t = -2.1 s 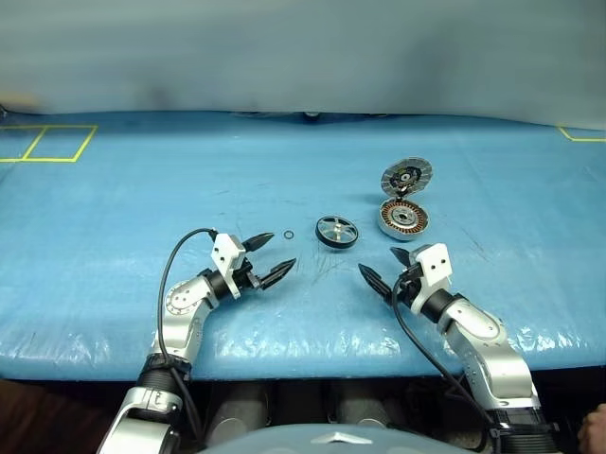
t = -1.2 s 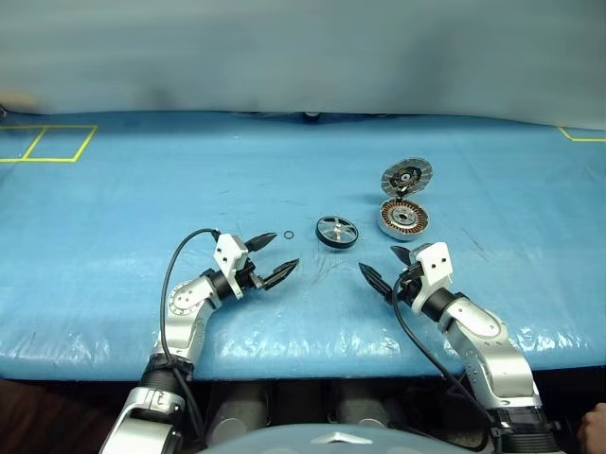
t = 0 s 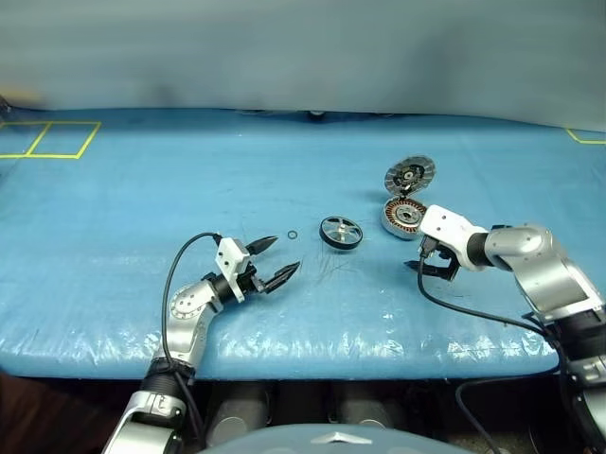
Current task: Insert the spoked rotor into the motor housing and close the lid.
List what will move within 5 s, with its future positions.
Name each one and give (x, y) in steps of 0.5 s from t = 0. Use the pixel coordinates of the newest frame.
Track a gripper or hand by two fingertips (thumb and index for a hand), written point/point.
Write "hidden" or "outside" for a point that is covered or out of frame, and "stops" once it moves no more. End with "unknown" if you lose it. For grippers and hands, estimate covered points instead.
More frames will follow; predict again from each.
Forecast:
motor housing with copper coils: (406, 219) (409, 220) (411, 222) (406, 232) (370, 268) (344, 271) (335, 260) stops
round grey motor lid: (410, 176) (415, 180) (418, 184) (417, 193) (383, 229) (361, 232) (346, 219) (330, 215) stops
spoked rotor: (341, 233) (342, 234) (344, 235) (345, 235) (342, 235) (336, 231) (336, 224) stops
left gripper: (278, 237)/(301, 261) (276, 242)/(298, 265) (274, 244)/(296, 267) (273, 246)/(296, 269) (274, 246)/(297, 269) (273, 246)/(296, 270) (271, 247)/(294, 270) (269, 242)/(293, 265) (270, 232)/(294, 253) (279, 226)/(302, 245) (284, 224)/(303, 239)
right gripper: (403, 263)/(420, 233) (408, 252)/(422, 223) (408, 246)/(420, 218) (399, 252)/(412, 225) (361, 292)/(375, 264) (331, 293)/(348, 268) (319, 266)/(338, 244) (325, 262)/(347, 245) (346, 278)/(368, 265) (350, 279)/(372, 268) (349, 279)/(371, 268)

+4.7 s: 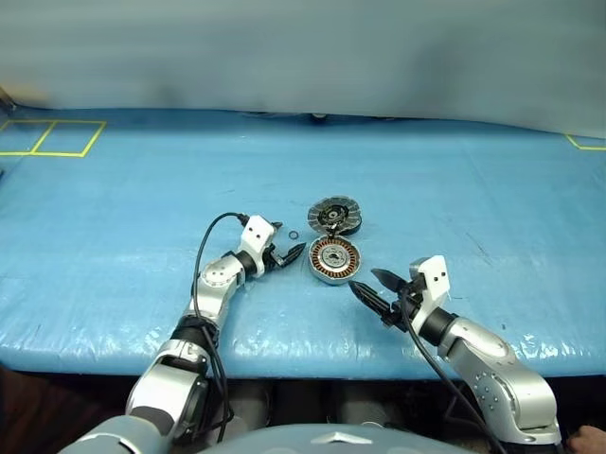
small black ring washer: (292, 235) (292, 235) (290, 234) (286, 233) (309, 243) (335, 252) stops
left gripper: (283, 223)/(307, 242) (285, 225)/(300, 237) (285, 227)/(294, 234) (282, 229)/(289, 234) (306, 239)/(311, 246) (331, 247)/(336, 257) (335, 245)/(339, 256) (340, 248)/(343, 259) (340, 249)/(343, 260) (340, 249)/(342, 260) (334, 243)/(339, 262)
right gripper: (348, 281)/(370, 270) (349, 278)/(372, 268) (349, 276)/(372, 266) (347, 276)/(371, 266) (345, 289)/(368, 273) (340, 301)/(361, 281) (337, 302)/(359, 283) (337, 303)/(359, 285) (337, 301)/(359, 283) (336, 299)/(359, 281) (336, 297)/(360, 278)

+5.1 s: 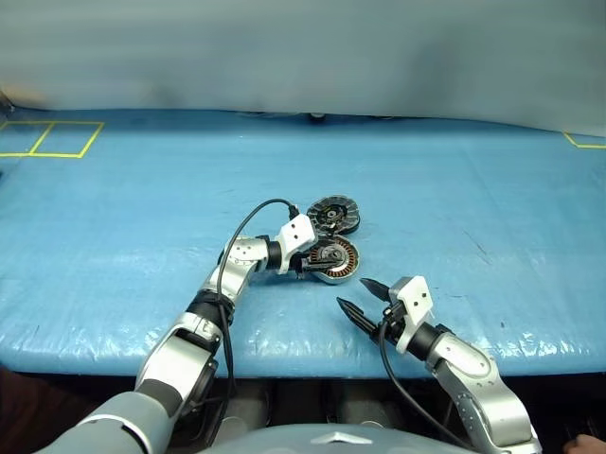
left gripper: (332, 242)/(338, 263) (324, 240)/(331, 262) (314, 244)/(321, 267) (306, 251)/(313, 274) (304, 250)/(311, 275) (302, 253)/(310, 277) (302, 256)/(310, 279) stops
right gripper: (336, 297)/(360, 278) (340, 290)/(365, 273) (337, 267)/(363, 251) (329, 254)/(354, 240) (326, 258)/(347, 244) (327, 254)/(337, 249) (328, 253)/(334, 250) (330, 249)/(337, 245) (324, 247)/(330, 244) (326, 248)/(332, 246) (328, 249)/(334, 246)

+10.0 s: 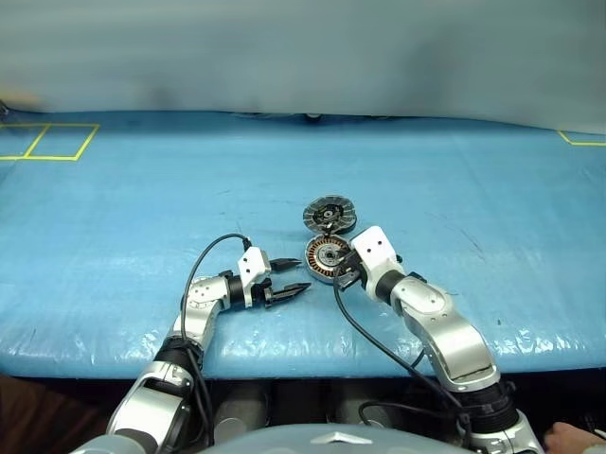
spoked rotor: (334, 219) (334, 219) (334, 219) (334, 219) (334, 219) (334, 219) (342, 217) (286, 217) (270, 225) stops
left gripper: (302, 261)/(311, 283) (301, 260)/(311, 283) (296, 261)/(305, 283) (292, 260)/(302, 283) (291, 260)/(302, 282) (290, 260)/(301, 281) (290, 260)/(300, 281) (290, 260)/(300, 281) (283, 267)/(293, 288) (274, 249)/(281, 274) (279, 214)/(276, 233)
right gripper: (336, 253)/(341, 249) (326, 253)/(331, 250) (363, 241)/(373, 233) (368, 226)/(379, 216) (354, 218)/(364, 209) (342, 228)/(350, 219) (342, 230)/(351, 222) (355, 224)/(366, 216) (356, 237)/(370, 229) (333, 268)/(348, 256) (325, 277)/(340, 264)
human hand on the right: outside outside outside outside outside (349, 203)/(327, 210) (355, 201)/(338, 210) (300, 206)/(280, 224) (292, 185)/(279, 194) outside outside

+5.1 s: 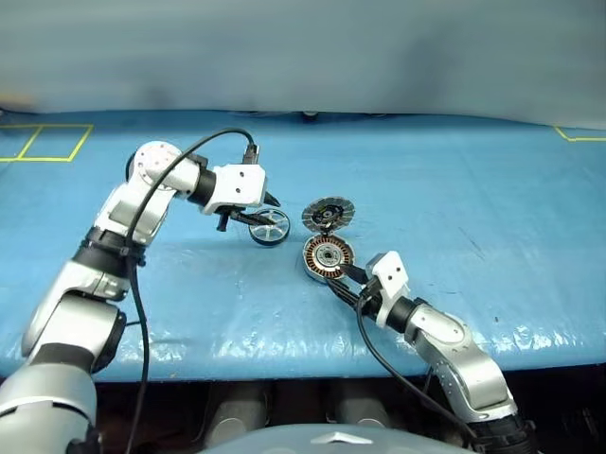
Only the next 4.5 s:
left gripper: (280, 206)/(276, 224) (281, 192)/(268, 217) (274, 193)/(248, 215) (273, 199)/(241, 218) (278, 208)/(247, 225) (283, 217)/(253, 232) (283, 212)/(251, 230) (288, 211)/(261, 226) (283, 218)/(256, 234) (274, 225)/(260, 235)

